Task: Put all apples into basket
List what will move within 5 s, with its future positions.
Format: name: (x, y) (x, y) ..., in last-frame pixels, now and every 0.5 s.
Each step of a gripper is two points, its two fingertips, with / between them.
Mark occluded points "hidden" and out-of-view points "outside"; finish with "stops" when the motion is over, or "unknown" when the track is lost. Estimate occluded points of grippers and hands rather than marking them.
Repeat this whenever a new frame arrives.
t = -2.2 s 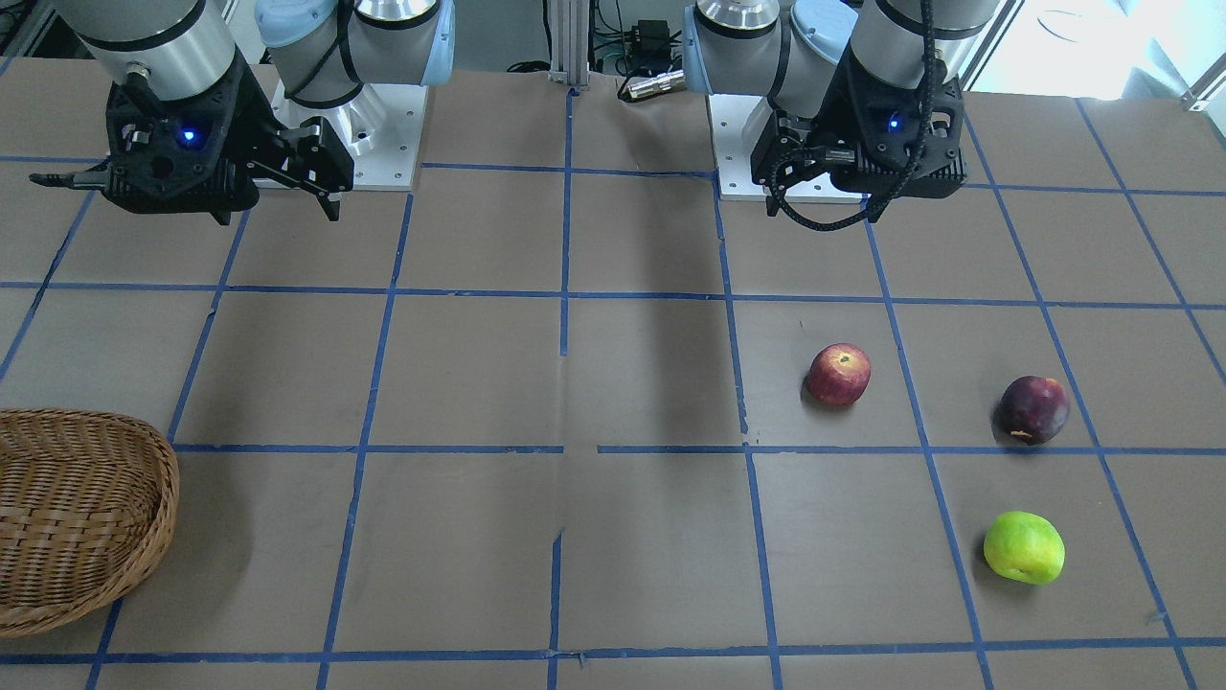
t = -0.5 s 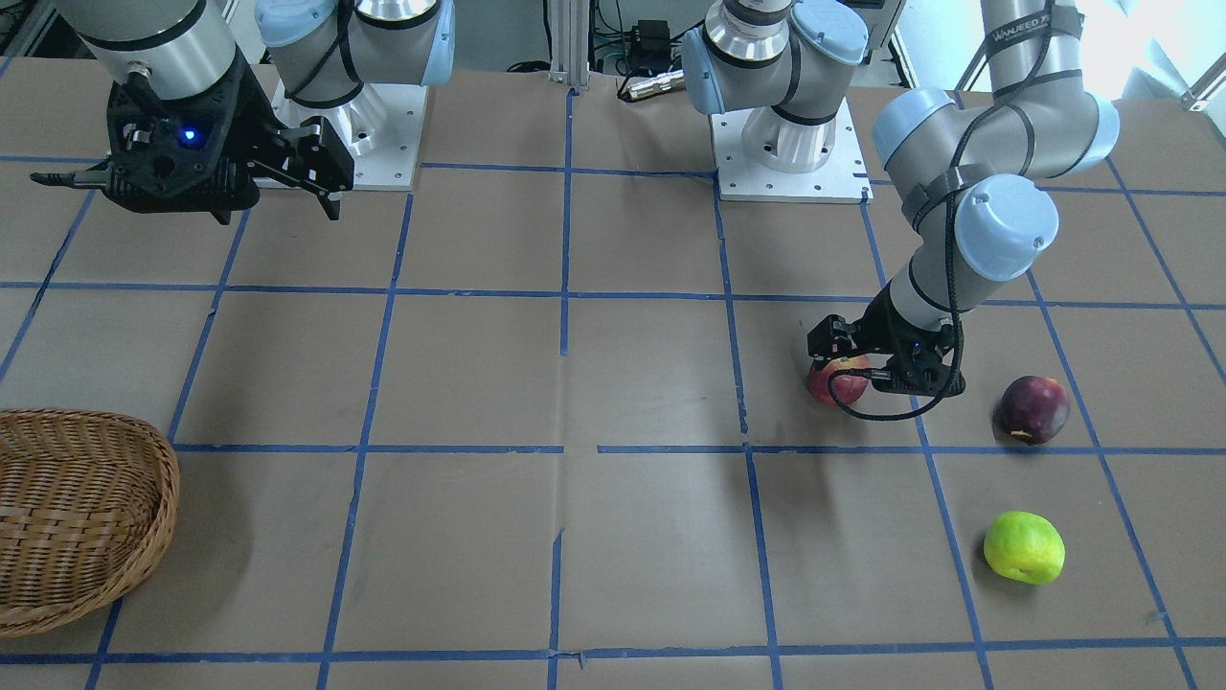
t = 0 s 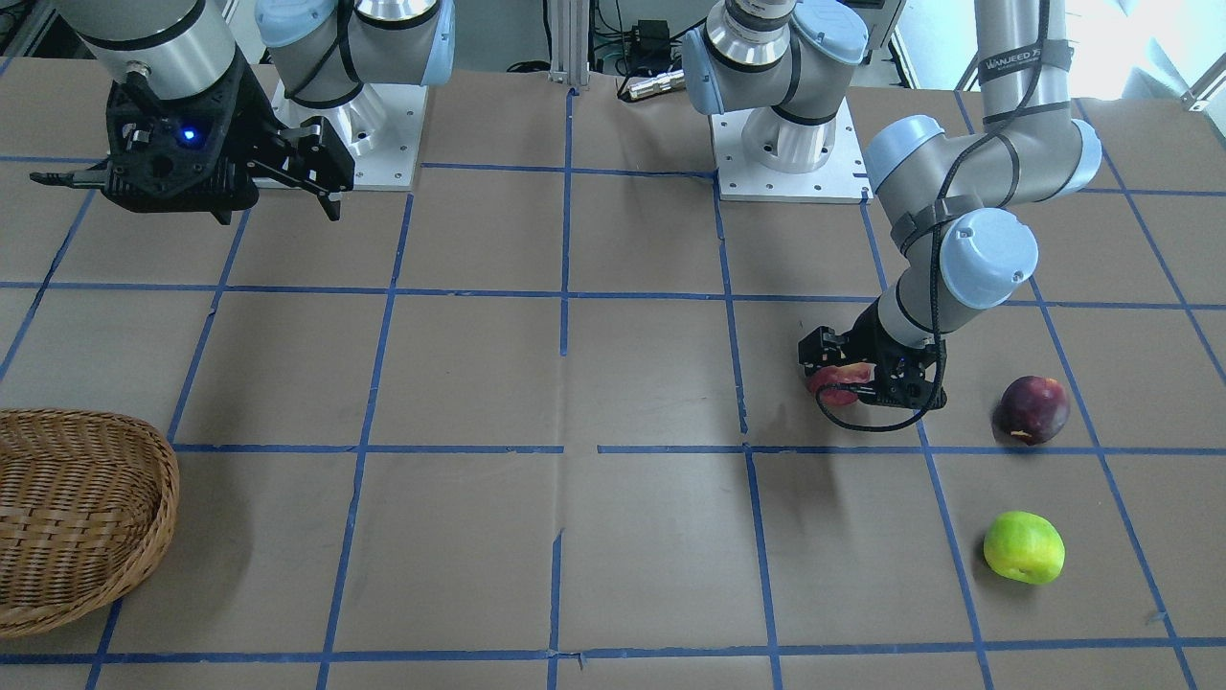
red apple: (835, 380) (826, 384) (816, 388) (680, 403) (606, 423) (569, 442) (561, 447) (561, 447) (561, 447) (561, 447) (465, 441)
dark purple apple: (1033, 408) (1033, 408) (1033, 408) (1033, 408) (1033, 408) (1033, 408) (1033, 408) (1033, 408) (1033, 408) (1033, 408) (921, 413)
robot's left gripper: (871, 376)/(808, 370) (861, 376)/(802, 370) (852, 383)/(802, 382) (707, 395)/(655, 398) (602, 407)/(549, 414) (630, 427)/(559, 430) (839, 444)/(760, 440) (1063, 433)/(988, 417) (1082, 420)/(1015, 399) (1071, 429)/(1009, 411) (1039, 411)/(988, 401)
robot's right gripper: (334, 214)/(236, 217) (327, 218)/(228, 219) (325, 225)/(227, 226) (325, 242)/(227, 243) (330, 244)/(234, 245) (336, 259)/(240, 261) (391, 342)/(302, 336) (519, 411)/(441, 402) (594, 438)/(524, 428) (598, 446)/(530, 434) (594, 452)/(530, 440)

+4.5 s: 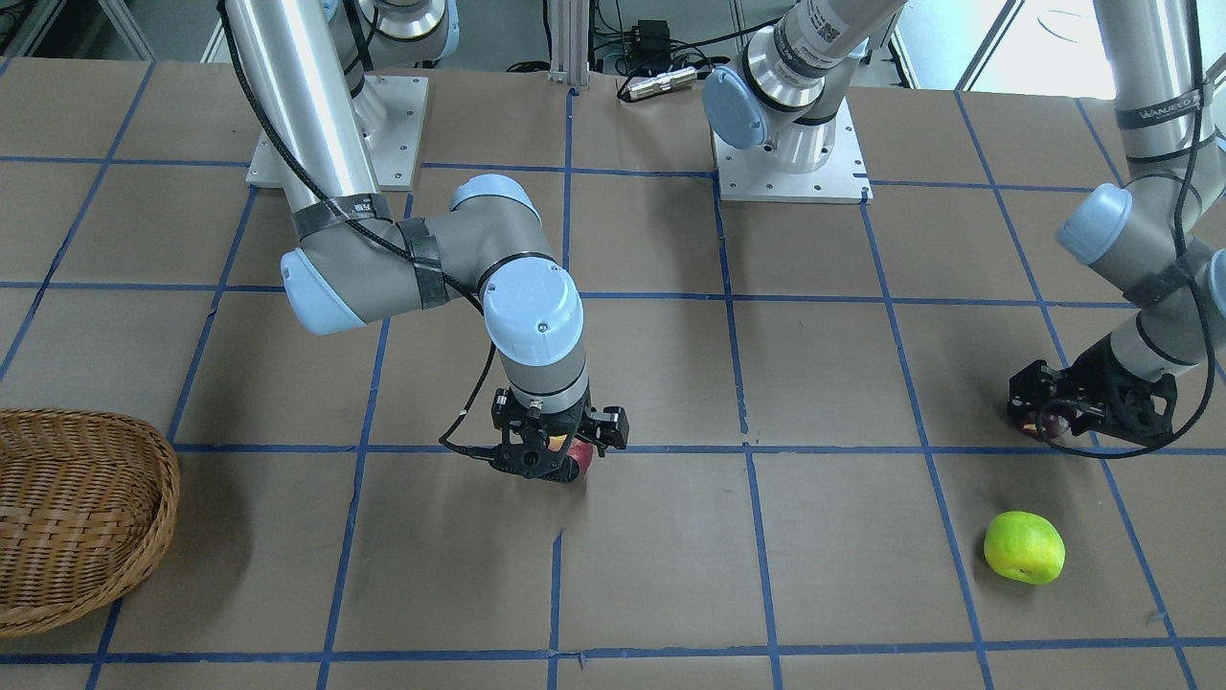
red apple: (561, 447) (462, 441) (363, 435) (289, 431) hidden hidden hidden hidden hidden hidden hidden
dark purple apple: (1033, 408) (917, 413) (802, 418) (693, 423) (606, 428) (553, 432) (565, 435) stops
green apple: (1023, 548) (1023, 548) (1023, 548) (1023, 548) (1023, 548) (1023, 548) (1023, 548) (1023, 548) (1023, 548) (1023, 548) (973, 540)
robot's left gripper: (1071, 429)/(1009, 411) (1036, 411)/(985, 400) (893, 415)/(840, 414) (690, 437)/(636, 445) (604, 419)/(548, 433) (703, 419)/(636, 440) (993, 445)/(924, 444) (1111, 504)/(1044, 498) (1091, 509)/(1022, 499) (1075, 528)/(1008, 522) (1043, 561)/(980, 555)
robot's right gripper: (598, 446)/(530, 434) (594, 452)/(530, 440) (535, 455)/(478, 440) (252, 446)/(190, 424) (16, 457)/outside outside outside outside (36, 458)/outside (339, 437)/(249, 447) (527, 423)/(449, 432)

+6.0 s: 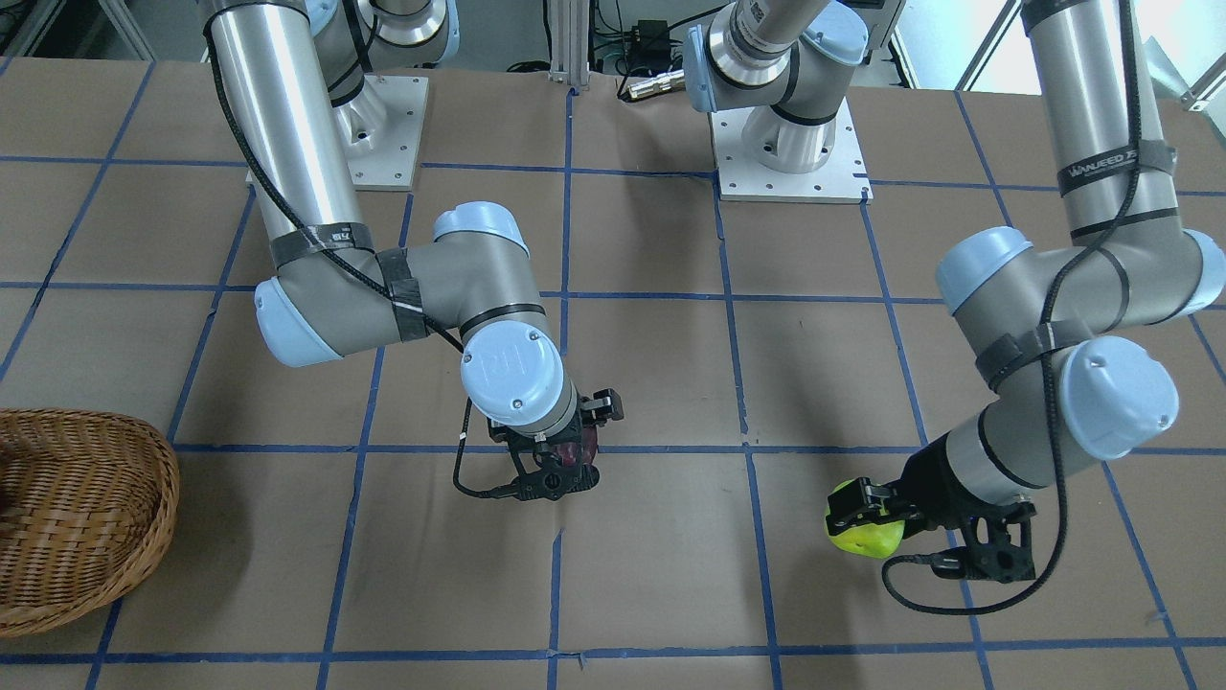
dark purple apple: (565, 435) (558, 440) (335, 457) (89, 474) (15, 489) (19, 495) (42, 485) (55, 479) stops
green apple: (866, 521) (833, 506) (720, 488) (600, 471) (577, 456) (589, 447) stops
robot's left gripper: (901, 530)/(839, 527) (861, 513)/(799, 512) (815, 508)/(753, 514) (628, 484)/(563, 488) (595, 440)/(534, 447) (640, 429)/(570, 440) (709, 399)/(636, 413) (806, 298)/(720, 303) (911, 251)/(820, 250) (945, 253)/(851, 245) (944, 230)/(851, 222)
robot's right gripper: (596, 416)/(529, 428) (586, 430)/(528, 440) (390, 415)/(321, 414) (117, 442)/(39, 439) (41, 484)/outside (52, 486)/outside (62, 465)/outside (262, 431)/(173, 433) (495, 419)/(415, 414) (609, 417)/(536, 423) (636, 433)/(566, 443)

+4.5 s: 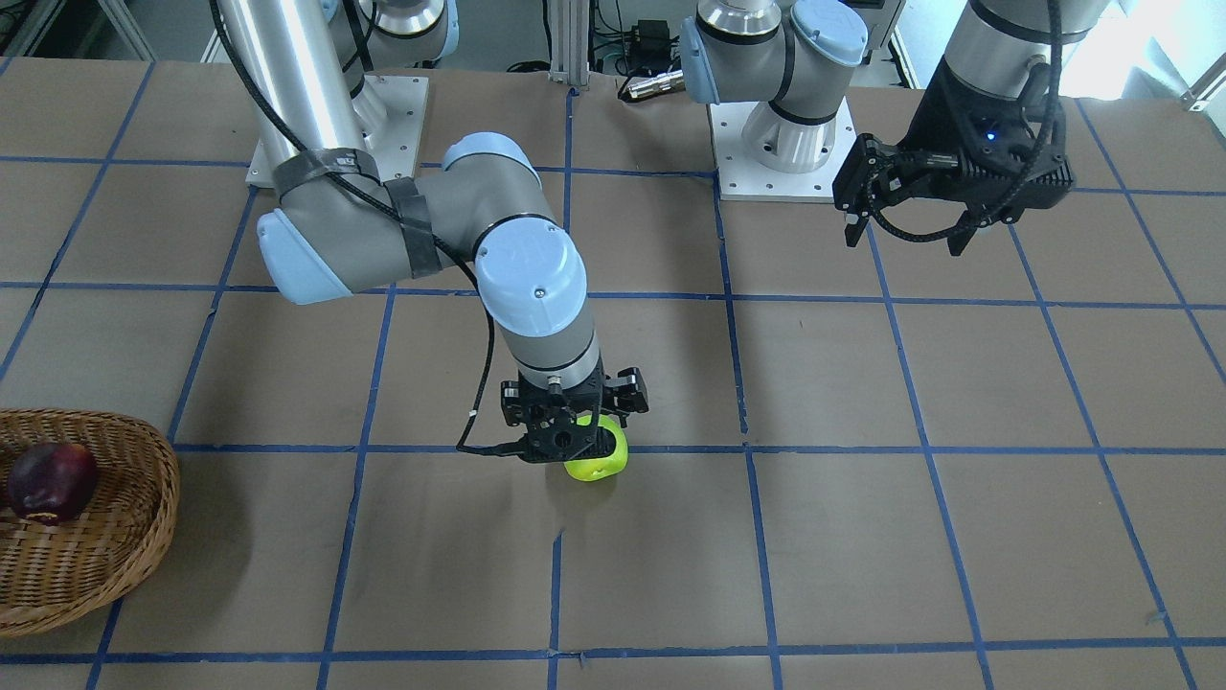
dark purple apple: (52, 481) (52, 481) (52, 481) (52, 481) (52, 481) (43, 481) (34, 481) (24, 481) (20, 476) (17, 469) (15, 466)
green apple: (594, 447) (594, 447) (587, 447) (567, 450) (548, 452) (410, 459) (257, 466) (105, 473) (94, 478) (104, 482) (109, 485)
robot's left gripper: (945, 252)/(851, 244) (944, 229)/(850, 221) (924, 216)/(833, 205) (933, 225)/(838, 213) (922, 214)/(826, 197) (936, 197)/(840, 186) (931, 191)/(837, 181) (890, 232)/(797, 215) (878, 243)/(787, 224) (885, 237)/(794, 221) (907, 247)/(813, 235)
robot's right gripper: (612, 418)/(539, 424) (636, 434)/(566, 443) (626, 446)/(557, 454) (618, 454)/(550, 461) (588, 455)/(523, 458) (358, 448)/(284, 435) (164, 458)/(86, 444) (126, 489)/(50, 479) (133, 492)/(58, 481) (118, 489)/(34, 476) (138, 426)/(51, 413)

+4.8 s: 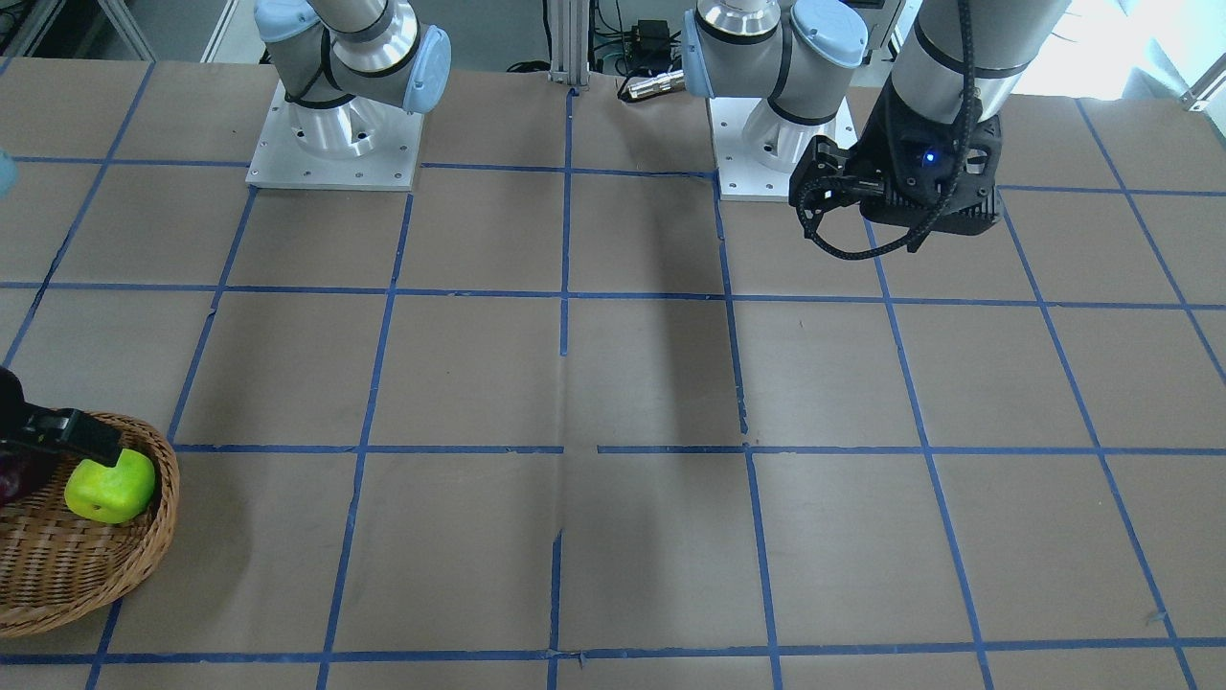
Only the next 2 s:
robot's right gripper: (113, 460)/(26, 448) (199, 372)/(111, 353) (329, 262)/(239, 241) (344, 235)/(255, 214) (339, 231)/(250, 210)

